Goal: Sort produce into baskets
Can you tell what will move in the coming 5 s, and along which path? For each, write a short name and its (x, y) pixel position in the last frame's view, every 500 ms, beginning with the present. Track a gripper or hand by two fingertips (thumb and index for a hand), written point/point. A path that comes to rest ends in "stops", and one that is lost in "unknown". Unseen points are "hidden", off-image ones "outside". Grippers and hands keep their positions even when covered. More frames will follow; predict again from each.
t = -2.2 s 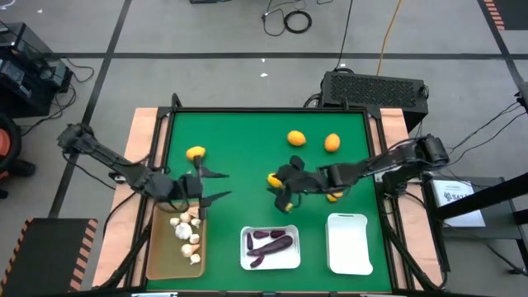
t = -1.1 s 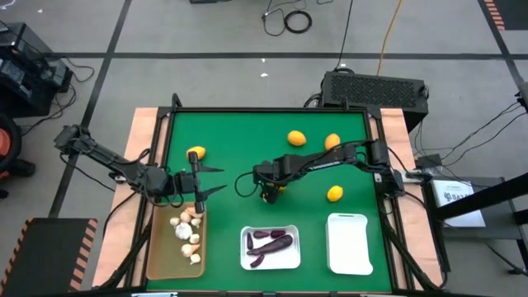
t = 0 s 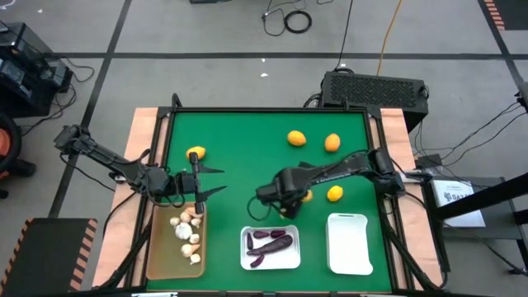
yellow lemon: (304, 195) hidden hidden hidden hidden (353, 226) (353, 226) (353, 226) (353, 228) (354, 232) (355, 234)
robot's left gripper: (225, 172)/(227, 187) (225, 173)/(227, 187) (225, 173)/(227, 187) (225, 173)/(227, 187) (225, 171)/(227, 185) (221, 158)/(225, 169) stops
robot's right gripper: (299, 198)/(304, 187) (316, 229)/(321, 217) (346, 235)/(356, 226) (344, 241)/(358, 227) (330, 222)/(342, 205) (333, 203)/(341, 186) (342, 203)/(341, 185) (335, 199)/(331, 181) (338, 201)/(334, 184) (333, 195)/(330, 185) (325, 191)/(324, 181)

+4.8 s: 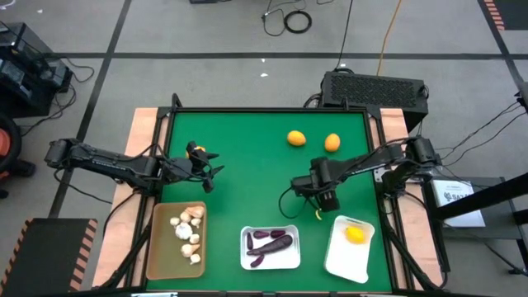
yellow lemon: hidden (334, 210) hidden hidden hidden hidden hidden (356, 262) stops
robot's left gripper: (220, 156)/(224, 166) (220, 156)/(224, 166) (220, 156)/(224, 166) (220, 156)/(224, 166) (222, 161)/(227, 171) (222, 160)/(226, 170) (223, 162)/(227, 172) (218, 150)/(224, 162) (197, 141)/(206, 151) (195, 144)/(204, 153) (195, 150)/(203, 160)
robot's right gripper: (325, 191)/(323, 181) (329, 214)/(332, 203) (344, 247)/(348, 235) (345, 259)/(351, 248) (342, 268)/(347, 258) (360, 269)/(365, 258) (358, 269)/(364, 257) (357, 269)/(364, 254) (354, 259)/(361, 245) (351, 252)/(359, 238) (351, 252)/(358, 238)

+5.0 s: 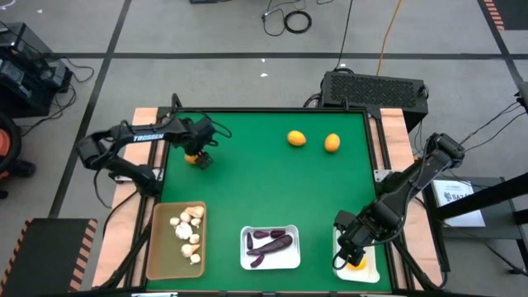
orange-yellow lemon: (193, 157) (194, 156) (201, 154) (245, 188) (284, 216) (306, 221) (328, 226) (346, 230) stops
small yellow fruit: hidden hidden hidden hidden hidden hidden hidden hidden hidden (141, 44) (91, 76)
small orange fruit: hidden hidden hidden hidden hidden hidden hidden hidden hidden (212, 47) (205, 64)
small red basket: hidden hidden hidden hidden hidden hidden hidden hidden hidden (197, 32) (194, 96)
robot's left gripper: (195, 150)/(203, 160) (195, 154)/(202, 163) (206, 149)/(212, 157) (260, 174)/(260, 184) (297, 216)/(293, 229) (327, 228)/(323, 240) (344, 229)/(340, 241) (357, 227)/(354, 241) (358, 227)/(355, 241) (358, 225)/(354, 243) (325, 205)/(321, 222)
robot's right gripper: (351, 252)/(358, 238) (351, 252)/(359, 238) (350, 254)/(357, 240) (330, 245)/(334, 230) (311, 225)/(315, 205) (329, 217)/(335, 199) (340, 202)/(346, 187) (339, 197)/(345, 184) (338, 195)/(345, 182) (338, 196)/(344, 183) (336, 200)/(342, 187)

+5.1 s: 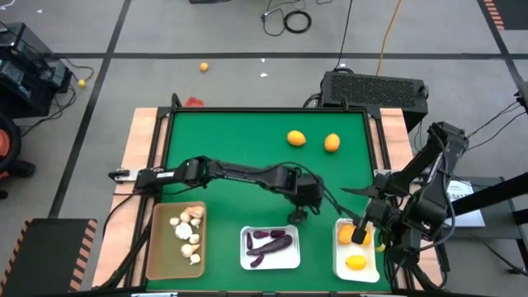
orange-yellow lemon: (296, 138) (296, 138) (296, 138) (296, 138) (296, 138) (297, 138) (299, 138) (308, 146) (306, 150) (311, 148) (315, 147)
small orange fruit: (204, 67) (189, 68) stops
robot's left gripper: (312, 200)/(309, 216) (281, 161)/(279, 177) (260, 124)/(263, 141) (234, 116)/(240, 132) (228, 131)/(233, 145) (233, 134)/(237, 149) stops
robot's right gripper: (335, 202)/(341, 189) (332, 207)/(337, 194) (329, 213)/(334, 200) (318, 214)/(324, 202) (309, 173)/(317, 164) (292, 135)/(298, 125) (290, 132)/(299, 118) (291, 140)/(297, 127) (293, 147)/(301, 134) (293, 147)/(306, 136) (295, 151)/(308, 139)

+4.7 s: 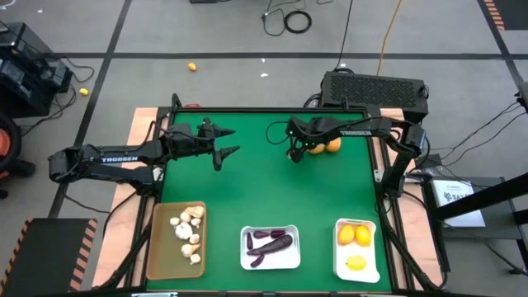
orange-yellow lemon: (315, 146) (315, 147) hidden hidden hidden hidden (328, 247) (342, 259) (348, 257) stops
robot's left gripper: (235, 132)/(239, 147) (235, 132)/(240, 147) (236, 134)/(240, 149) (236, 134)/(240, 149) (236, 134)/(240, 149) (237, 136)/(240, 152) (238, 140)/(241, 156) stops
robot's right gripper: (296, 151)/(309, 139) (302, 144)/(317, 134) (308, 148)/(324, 140) (306, 150)/(321, 144) (300, 148)/(311, 142) (291, 200)/(300, 193) (322, 260)/(332, 252) (353, 264)/(366, 256) (353, 260)/(366, 252) (349, 252)/(365, 239) (329, 180)/(344, 168)

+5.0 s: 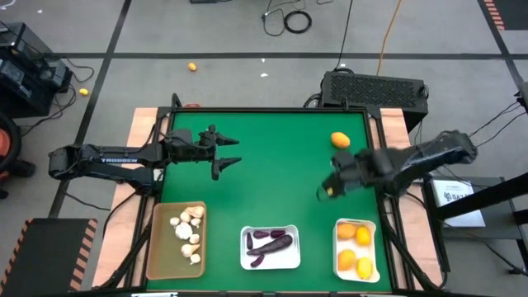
orange oval fruit: (340, 140) (340, 140) (340, 140) (340, 140) (338, 153) (334, 184) (334, 217) (351, 249) (351, 250) hidden (349, 248)
small yellow fruit: (83, 92) (83, 92) (83, 92) (83, 92) (83, 92) (83, 92) (84, 92) (99, 94) (149, 90) (166, 78) (152, 21)
small orange fruit: (192, 67) (192, 67) (192, 67) (192, 67) (192, 67) (192, 67) (192, 68) (191, 71) hidden (172, 75) (153, 14)
small red basket: (191, 111) (191, 111) (191, 111) (191, 111) (191, 111) (191, 111) (191, 111) (191, 111) (188, 106) (169, 72) (153, 16)
hand on the left: outside outside outside outside outside outside (87, 89)/(82, 95) (103, 92)/(99, 98) (148, 84)/(146, 92) (144, 68)/(141, 77) (99, 31)/(94, 38)
hand on the right: outside outside outside outside outside outside (176, 24)/(184, 26) (186, 79)/(192, 82) (181, 101)/(190, 103) (163, 64)/(170, 66) (146, 8)/(153, 8)
robot's left gripper: (239, 143)/(241, 159) (238, 139)/(241, 155) (238, 138)/(241, 153) (236, 132)/(240, 147) (240, 130)/(244, 144) (241, 130)/(245, 145) (241, 132)/(245, 147) (243, 135)/(246, 150) stops
robot's right gripper: (329, 180)/(344, 168) (330, 152)/(344, 142) (333, 144)/(345, 132) (334, 150)/(344, 139) (335, 146)/(342, 138) (319, 159)/(327, 152) (327, 226)/(335, 215) (347, 258)/(357, 247) (349, 255)/(362, 242) (332, 242)/(343, 224) (321, 211)/(329, 191)

